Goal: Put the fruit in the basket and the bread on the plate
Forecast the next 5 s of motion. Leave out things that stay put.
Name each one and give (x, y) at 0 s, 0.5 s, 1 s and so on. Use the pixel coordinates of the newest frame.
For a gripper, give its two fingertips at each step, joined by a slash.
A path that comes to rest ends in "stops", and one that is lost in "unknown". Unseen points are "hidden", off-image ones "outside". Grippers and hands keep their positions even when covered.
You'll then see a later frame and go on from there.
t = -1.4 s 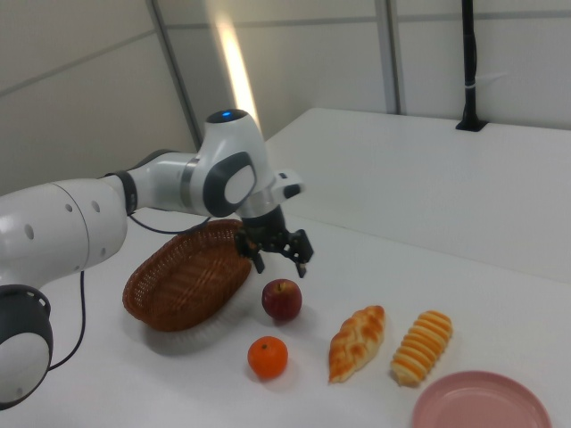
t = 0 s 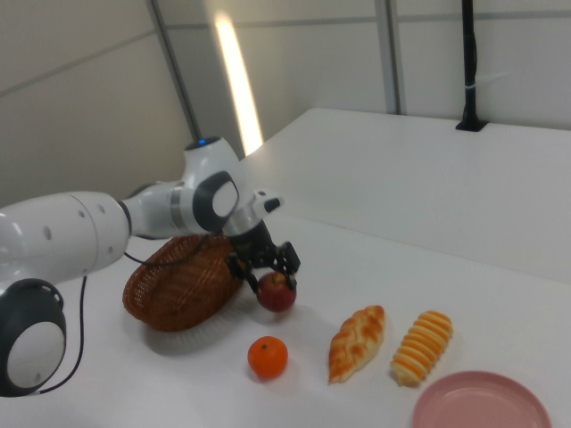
red apple: (277, 292) (202, 262) (188, 267) (189, 281) (190, 292) stops
braided bread: (357, 343) (357, 343) (357, 343) (357, 343) (357, 343) (357, 343) (364, 336) (372, 329) (379, 322) (408, 352) (437, 383)
gripper: (293, 287)/(260, 290) (217, 245)/(184, 250) (196, 284)/(165, 292) (225, 257)/(190, 261) (318, 287)/(281, 281) (372, 354)/(333, 348) (372, 356)/(343, 354) (363, 355)/(355, 355) (374, 331)/(366, 330) (442, 390)/(433, 387) (461, 423)/(439, 413)

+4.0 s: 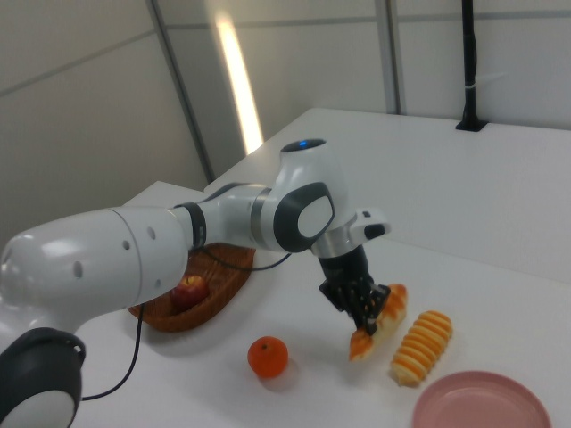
braided bread: (379, 322) (408, 352) (437, 383) (467, 413) stops
orange: (268, 358) (268, 358) (268, 358) (268, 358) (266, 357) (265, 357) (266, 358) (259, 343) (236, 301) (214, 259) (208, 254)
gripper: (374, 331)/(366, 330) (442, 390)/(433, 387) (461, 423)/(439, 413) (428, 384)/(384, 368) (299, 336)/(258, 335) (276, 352)/(236, 354) (285, 358)/(247, 363) (286, 361)/(253, 366) (263, 292)/(232, 295) (232, 258)/(204, 261) (246, 254)/(214, 257)

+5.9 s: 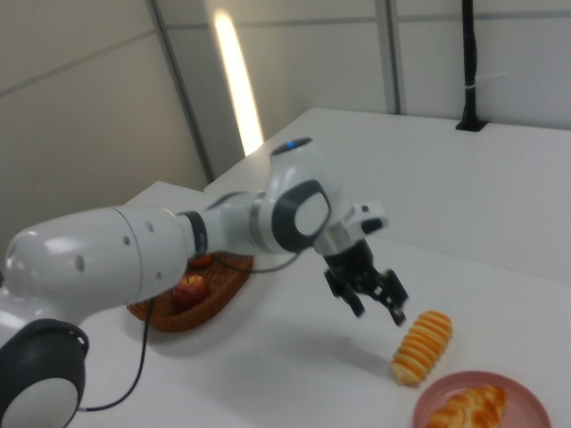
ridged bread roll: (422, 348) (427, 346) (438, 344) (467, 337) (479, 361) (487, 394) (495, 426) stops
gripper: (400, 322)/(363, 315) (445, 373)/(406, 365) (435, 369)/(413, 363) (458, 352)/(446, 347) outside/(431, 423) outside outside (452, 371)/(402, 345) (367, 288)/(321, 273) (357, 284)/(312, 270) (357, 284)/(312, 270)

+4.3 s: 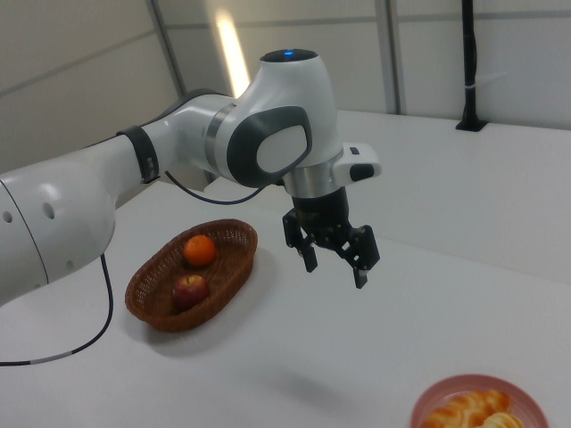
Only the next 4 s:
gripper: (361, 285)/(315, 270) (357, 284)/(312, 270) (356, 286)/(310, 272) (355, 289)/(309, 275) (354, 293)/(309, 278) stops

